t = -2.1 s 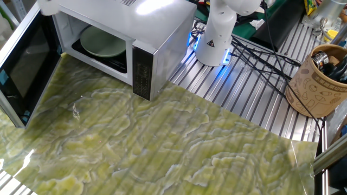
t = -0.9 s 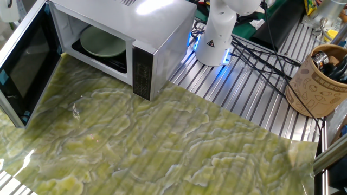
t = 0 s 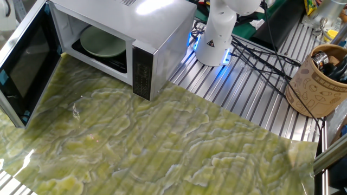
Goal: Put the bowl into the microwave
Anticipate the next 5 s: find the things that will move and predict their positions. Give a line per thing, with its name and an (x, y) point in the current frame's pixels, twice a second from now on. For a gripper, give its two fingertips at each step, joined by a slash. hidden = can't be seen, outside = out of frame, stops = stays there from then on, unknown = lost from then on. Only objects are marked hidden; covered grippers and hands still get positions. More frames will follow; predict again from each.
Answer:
microwave door: (30, 64) (30, 64) (30, 64) (30, 64) (31, 64) (38, 65) (49, 65) (57, 65) (69, 61) (74, 59) (74, 59)
gripper: outside outside outside outside (2, 41)/(2, 41) (12, 43)/(12, 43) (26, 44)/(26, 44) (35, 44)/(35, 44) (50, 45)/(50, 45) (59, 47)/(59, 47) (63, 49)/(63, 49)

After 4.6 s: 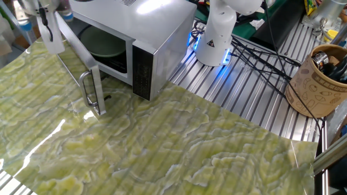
microwave door: (74, 59) (74, 59) (74, 59) (74, 59) (78, 57) (82, 52) (87, 48) stops
gripper: (59, 47)/(59, 47) (63, 49)/(63, 49) (64, 49)/(64, 49) (64, 49)/(64, 49) (71, 47)/(71, 47) (82, 44)/(82, 44) (92, 34)/(92, 34) (100, 21)/(100, 21) (91, 21)/(91, 21) (73, 18)/(73, 18) (52, 16)/(52, 16)

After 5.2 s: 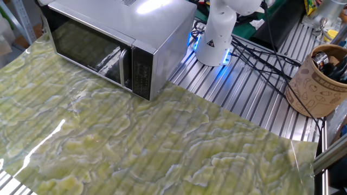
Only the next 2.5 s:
gripper: (48, 16)/(48, 16) (47, 15)/(47, 15) (61, 22)/(61, 22) (83, 31)/(83, 31) (100, 38)/(100, 38) (109, 42)/(109, 42)

